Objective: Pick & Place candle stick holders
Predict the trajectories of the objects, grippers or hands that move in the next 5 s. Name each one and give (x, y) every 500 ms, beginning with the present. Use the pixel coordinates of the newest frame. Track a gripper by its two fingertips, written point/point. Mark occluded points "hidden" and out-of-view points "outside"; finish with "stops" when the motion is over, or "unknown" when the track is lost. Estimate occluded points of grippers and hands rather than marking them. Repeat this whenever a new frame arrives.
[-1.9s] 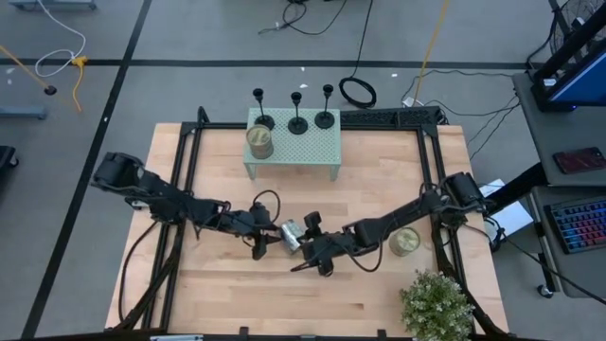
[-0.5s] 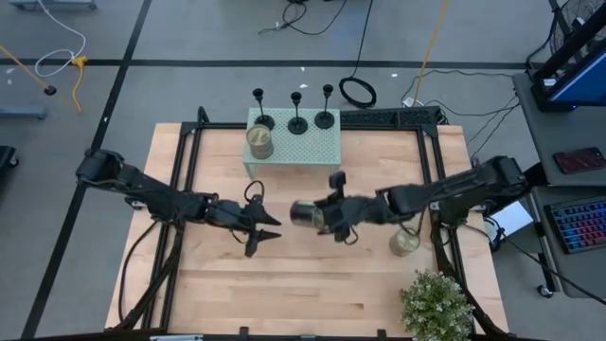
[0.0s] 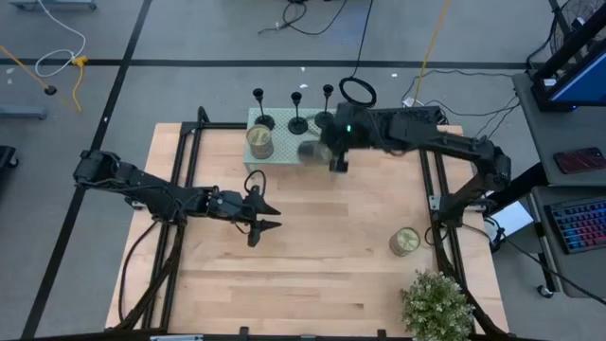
glass jar candle: (314, 152) (328, 148) (334, 145) (334, 145) (331, 144) stops
glass jar candle: (404, 242) (404, 242) (404, 242) (404, 242) (404, 242) (404, 242) (404, 242) hidden hidden (353, 254) (328, 252)
robot's left gripper: (281, 214)/(281, 224) (281, 211)/(282, 221) (281, 212)/(281, 222) (280, 212)/(281, 222) (280, 212)/(281, 222) (280, 212)/(281, 222) (280, 212)/(281, 222) (280, 212)/(280, 222) (280, 212)/(281, 222) (287, 225)/(283, 237) (295, 230)/(291, 242)
robot's right gripper: (322, 140)/(322, 140) (335, 131)/(335, 131) (328, 126)/(329, 122) (337, 138)/(338, 134) (345, 154)/(348, 147) (344, 153)/(346, 146) (367, 224)/(369, 218) (406, 255)/(411, 250) (409, 250)/(410, 249) (356, 264)/(356, 264) (335, 258)/(335, 258)

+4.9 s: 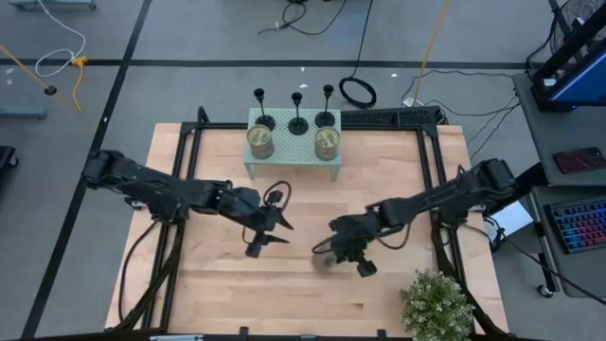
glass jar candle: (328, 257) (328, 234) (323, 224) (320, 222) (318, 220) (314, 214) (309, 206) (299, 176) (293, 155) (295, 147) (294, 145)
robot's left gripper: (293, 229)/(289, 241) (295, 228)/(291, 240) (293, 226)/(290, 238) (311, 223)/(308, 234) (314, 224)/(309, 234) (311, 217)/(311, 218) (309, 216)/(308, 218) (305, 207)/(305, 207) (296, 152)/(296, 152) (299, 146)/(300, 147) (294, 138)/(297, 144)
robot's right gripper: (337, 264)/(337, 264) (332, 239)/(332, 239) (325, 231)/(323, 227) (343, 227)/(342, 221) (351, 227)/(350, 222) (353, 228)/(352, 223) (353, 228)/(352, 223) (353, 228)/(352, 223) (349, 221)/(348, 216) stops

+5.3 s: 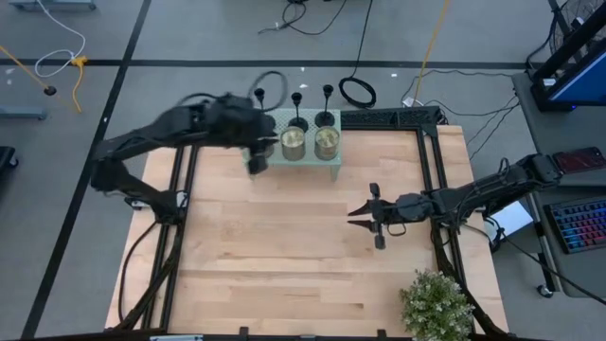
robot's left gripper: (278, 134)/(279, 139) (236, 162)/(236, 162) (238, 197)/(238, 198) (240, 191)/(240, 199) (234, 191)/(234, 207) (230, 198)/(228, 214) (236, 202)/(234, 218) stops
robot's right gripper: (347, 221)/(347, 215) (352, 227)/(350, 216) (368, 222)/(365, 210) (380, 220)/(378, 208) (392, 216)/(389, 205) (388, 219)/(385, 209) (385, 221)/(383, 211) stops

